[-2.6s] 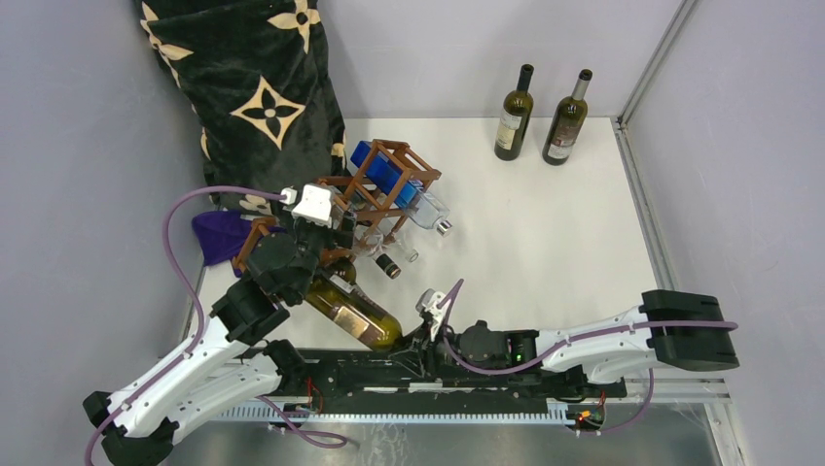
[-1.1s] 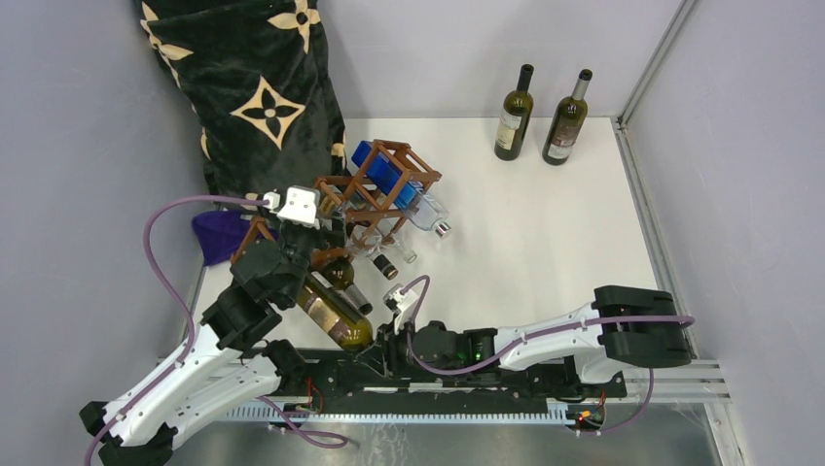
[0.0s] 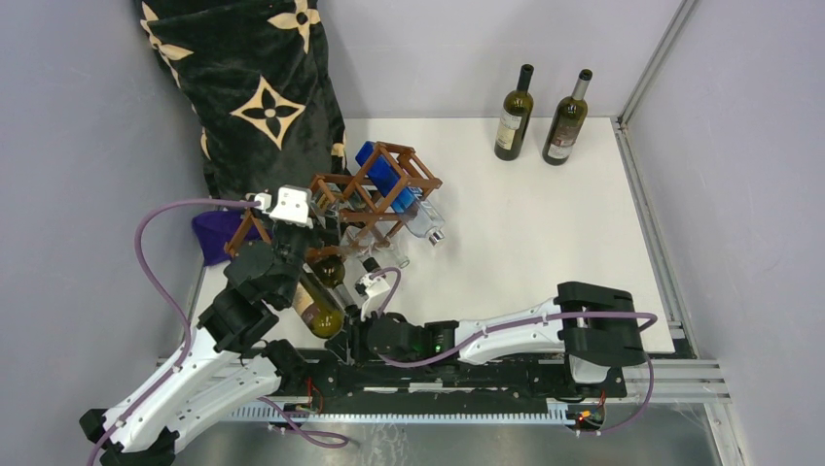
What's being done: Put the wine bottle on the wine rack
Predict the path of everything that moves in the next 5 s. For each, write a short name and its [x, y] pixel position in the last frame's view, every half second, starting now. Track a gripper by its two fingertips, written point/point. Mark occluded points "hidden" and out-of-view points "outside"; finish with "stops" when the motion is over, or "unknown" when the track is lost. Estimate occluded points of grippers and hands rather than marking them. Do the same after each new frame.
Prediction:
olive wine bottle with tan label: [309, 299] [299, 288] [294, 276] [290, 268] [285, 263] [279, 258] stops
robot's left gripper: [291, 190]/[337, 198] [286, 189]/[332, 196] [283, 189]/[330, 196] [282, 189]/[328, 195] [278, 189]/[325, 195] [276, 189]/[323, 194] [276, 189]/[323, 194] [275, 189]/[323, 194] [280, 193]/[326, 197] [297, 232]/[336, 232] [296, 268]/[332, 256]
robot's right gripper: [327, 338]/[338, 332] [310, 327]/[321, 323] [300, 310]/[311, 308] [291, 300]/[301, 299] [283, 292]/[294, 292] [276, 253]/[295, 258] [269, 279]/[290, 277] [299, 306]/[321, 286] [351, 321]/[367, 289] [412, 308]/[432, 274] [433, 307]/[458, 273]

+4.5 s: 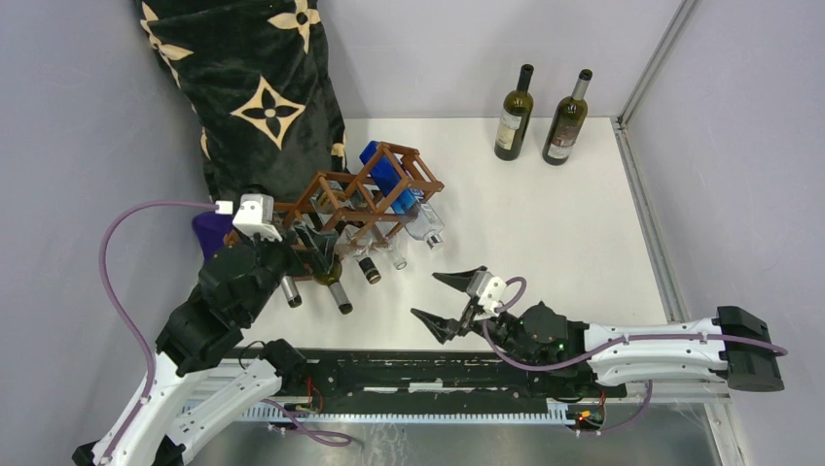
robot's left gripper: [297, 231]/[336, 231] [296, 268]/[332, 256] [280, 281]/[317, 265] [278, 284]/[316, 268] [282, 292]/[317, 276] [284, 292]/[313, 277] [280, 297]/[306, 282] [286, 293]/[297, 285] [289, 290]/[300, 281] [294, 294]/[304, 286] [298, 300]/[308, 292]
robot's right gripper: [411, 308]/[432, 274] [432, 307]/[458, 273] [437, 302]/[465, 269] [437, 302]/[463, 270] [436, 303]/[462, 270] [436, 302]/[462, 270] [440, 300]/[467, 268] stops

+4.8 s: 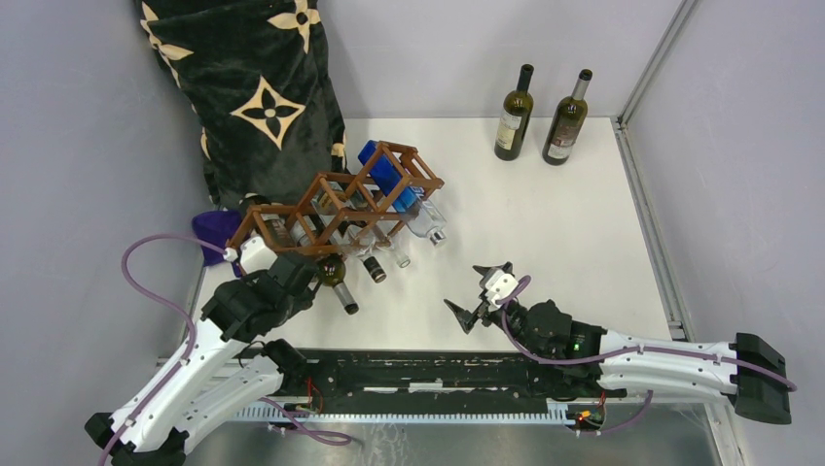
robot's left gripper: [296, 298]/[306, 290] [301, 301]/[311, 293] [311, 304]/[321, 296] [314, 304]/[324, 296] [316, 308]/[330, 296] [304, 317]/[331, 295] [295, 306]/[325, 290] [320, 256]/[350, 260] [353, 196]/[390, 210] [338, 185]/[377, 199] [322, 184]/[363, 196]
robot's right gripper: [445, 298]/[472, 267] [444, 298]/[471, 266] [444, 297]/[471, 266] [444, 298]/[471, 266] [443, 296]/[470, 265] [443, 296]/[470, 264] [443, 298]/[469, 266] [441, 296]/[467, 263] [441, 268]/[472, 239] [477, 211]/[514, 193] [495, 167]/[534, 154]

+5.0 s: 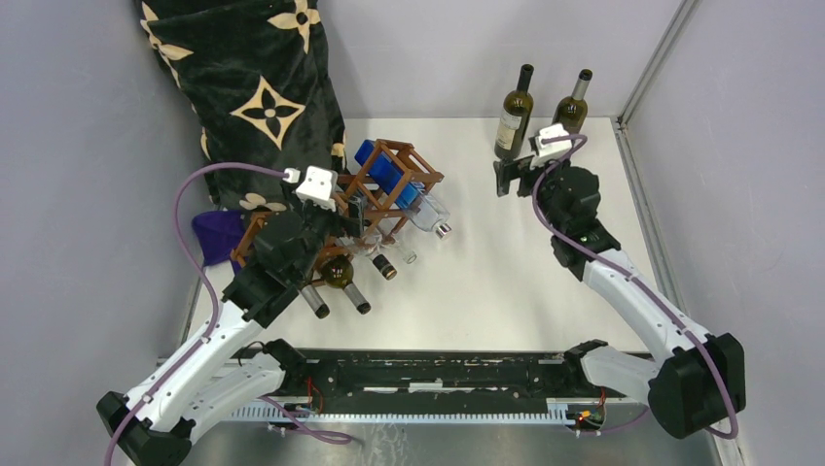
green wine bottle with cream label: [514, 118] [514, 118] [514, 118] [514, 118] [516, 118] [517, 145] [517, 176] [513, 201] [504, 223] [495, 243] [491, 253]
robot's left gripper: [322, 184]/[363, 196] [318, 185]/[359, 196] [315, 183]/[356, 194] [314, 183]/[356, 194] [314, 183]/[356, 194] [315, 183]/[356, 193] [316, 183]/[357, 194] [321, 183]/[362, 195] [332, 185]/[371, 200] [342, 188]/[379, 207] [362, 192]/[394, 213]
robot's right gripper: [496, 162]/[536, 149] [504, 99]/[543, 92] [499, 94]/[536, 89] [510, 81]/[546, 78] [521, 80]/[534, 79] [525, 99]/[536, 98] [530, 142]/[541, 142] [535, 163]/[546, 163] [525, 189]/[535, 187] [518, 211]/[526, 208] [514, 218]/[522, 214]

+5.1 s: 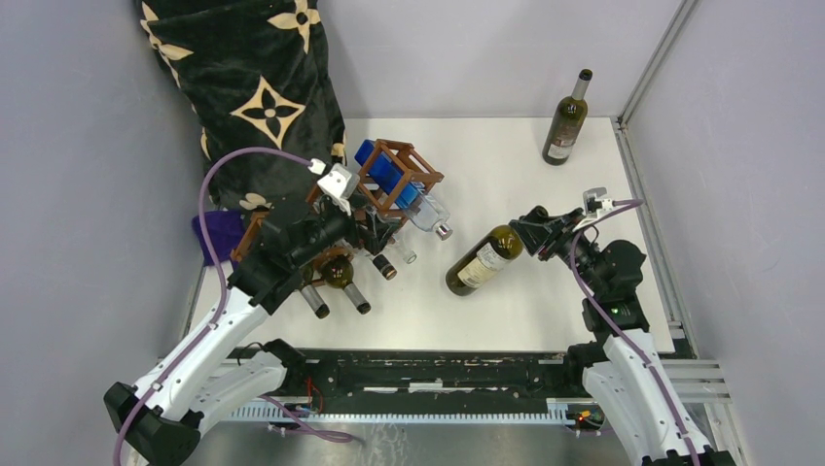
green wine bottle with cream label: [490, 255] [485, 264] [480, 272] [476, 280] [474, 285] [473, 287] [470, 289] [468, 289] [465, 288] [454, 288] [436, 291]
robot's left gripper: [370, 199]/[400, 221] [390, 229]/[412, 251] [422, 261]/[442, 291] [430, 265]/[448, 297] [433, 271]/[451, 303] [433, 271]/[452, 303] [435, 267]/[456, 298] [451, 276]/[470, 306] [460, 286]/[475, 315] [444, 289]/[458, 316] [423, 290]/[438, 318]
robot's right gripper: [513, 220]/[520, 216] [507, 227]/[514, 224] [504, 232]/[509, 228] [499, 240]/[504, 235] [498, 243]/[502, 238] [498, 245]/[501, 241] [497, 247]/[500, 243] [498, 244]/[501, 240] [501, 242]/[502, 237] [497, 246]/[505, 230] [498, 248]/[518, 217]

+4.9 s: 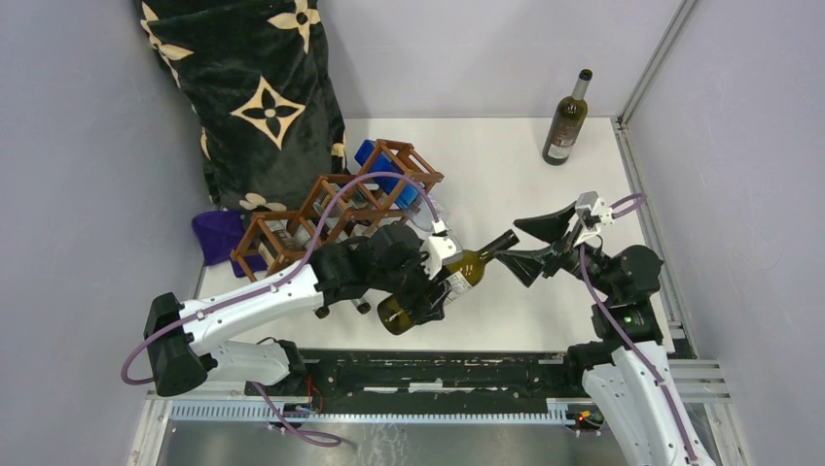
green wine bottle with cream label: [440, 288] [422, 302] [416, 305] [417, 307] [421, 309] [421, 313] [422, 316] [425, 319] [430, 317] [434, 313] [435, 310]
robot's left gripper: [427, 287]/[442, 315] [408, 303]/[421, 331] [399, 303]/[410, 333] [400, 304]/[411, 335] [402, 306]/[412, 337] [400, 309]/[409, 340] [402, 315]/[408, 346] [406, 315]/[411, 346] [413, 313]/[417, 344] [415, 299]/[422, 337] [412, 294]/[417, 335]
robot's right gripper: [496, 250]/[514, 221] [496, 262]/[514, 220] [491, 294]/[499, 244] [483, 300]/[488, 252] [472, 306]/[473, 266] [470, 322]/[467, 289] [468, 317]/[466, 303] [472, 322]/[470, 307] [478, 323]/[477, 308] stops

